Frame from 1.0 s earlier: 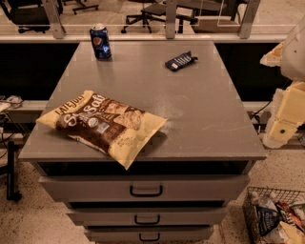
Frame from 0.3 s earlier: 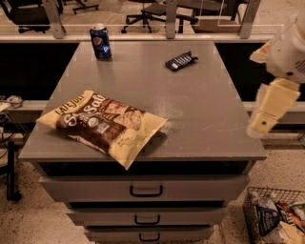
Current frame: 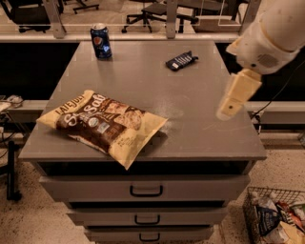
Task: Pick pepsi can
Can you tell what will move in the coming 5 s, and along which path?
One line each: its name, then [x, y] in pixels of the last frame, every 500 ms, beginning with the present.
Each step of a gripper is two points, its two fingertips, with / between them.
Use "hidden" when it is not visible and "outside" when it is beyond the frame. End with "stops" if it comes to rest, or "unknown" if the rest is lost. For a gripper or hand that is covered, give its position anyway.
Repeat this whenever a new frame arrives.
robot gripper: [222, 116]/[228, 49] [190, 97]/[204, 38] [177, 95]/[195, 40] [151, 86]/[174, 43] [125, 77]/[153, 46] [109, 67]/[137, 42] [97, 58]/[123, 38] [90, 51]/[111, 35] [87, 51]/[105, 34] [88, 47]/[100, 35] [93, 42]/[99, 36]

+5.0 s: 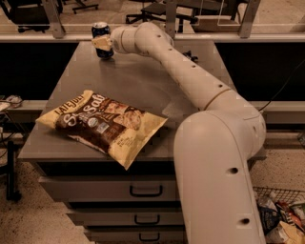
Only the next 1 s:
blue pepsi can: [102, 41] [111, 40] [123, 43]
robot gripper: [93, 42]/[99, 36] [102, 42]/[107, 35] [114, 46]/[119, 38]

